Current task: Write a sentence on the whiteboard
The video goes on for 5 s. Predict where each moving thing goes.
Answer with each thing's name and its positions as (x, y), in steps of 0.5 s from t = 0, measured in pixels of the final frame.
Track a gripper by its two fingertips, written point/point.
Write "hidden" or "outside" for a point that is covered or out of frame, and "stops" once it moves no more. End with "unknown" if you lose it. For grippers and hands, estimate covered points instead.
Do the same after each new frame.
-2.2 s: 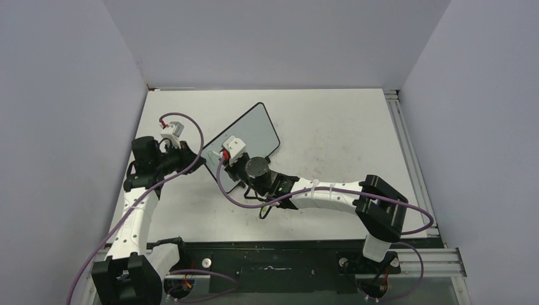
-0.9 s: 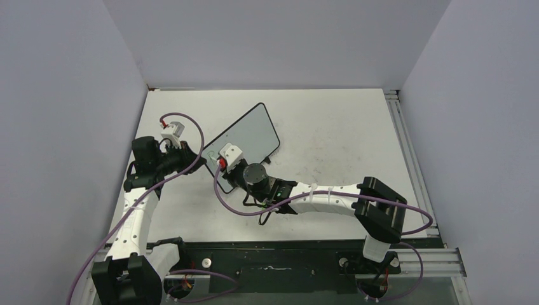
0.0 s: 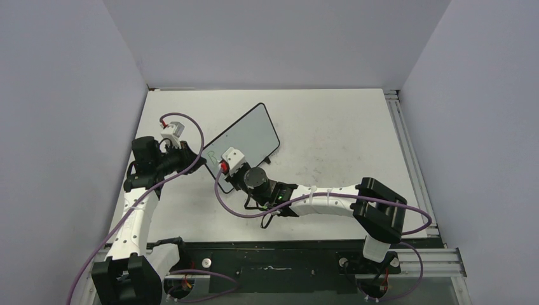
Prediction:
white marker pen: (225, 169) (227, 168) (235, 158) (236, 153) (232, 157) (230, 158) (229, 160) (229, 163) (230, 162) (227, 159) (226, 158)
robot's right gripper: (225, 166)/(228, 163) (226, 167)/(229, 164) (232, 157)/(235, 154) (233, 153)/(237, 150) (229, 158)/(232, 155) (227, 159)/(229, 156) (226, 161)/(229, 158) (228, 165)/(231, 162) (228, 163)/(231, 160) (225, 159)/(228, 155) (225, 158)/(228, 155)

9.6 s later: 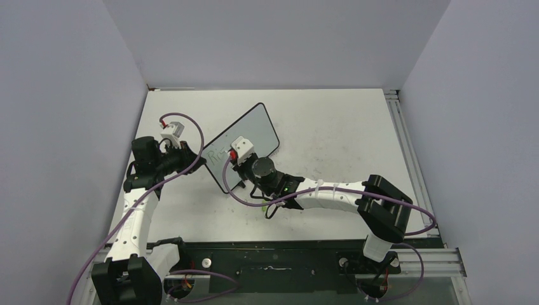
white marker pen: (232, 157) (233, 158) (233, 159) (231, 162) (235, 161) (242, 153) (243, 151) (241, 150) stops
robot's right gripper: (232, 157)/(236, 154) (234, 157)/(237, 154) (233, 160)/(236, 157) (231, 163)/(234, 160) (235, 163)/(238, 160) (243, 151)/(247, 148) (240, 152)/(244, 149) (237, 151)/(240, 148) stops

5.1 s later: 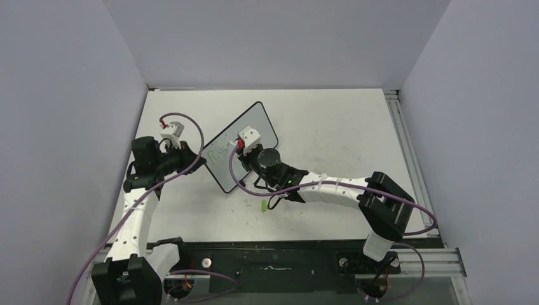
white marker pen: (237, 147) (237, 149) (237, 150) (237, 151) (237, 152) (237, 153) (238, 153) (239, 152) (239, 151) (244, 148) (255, 140)
robot's right gripper: (237, 147)/(240, 145) (235, 149)/(238, 146) (234, 150)/(237, 147) (235, 152)/(238, 150) (235, 153)/(239, 150) (237, 155)/(240, 152) (238, 154)/(241, 151) (240, 152)/(243, 149) (240, 151)/(244, 149) (242, 152)/(245, 150) (251, 140)/(255, 137)

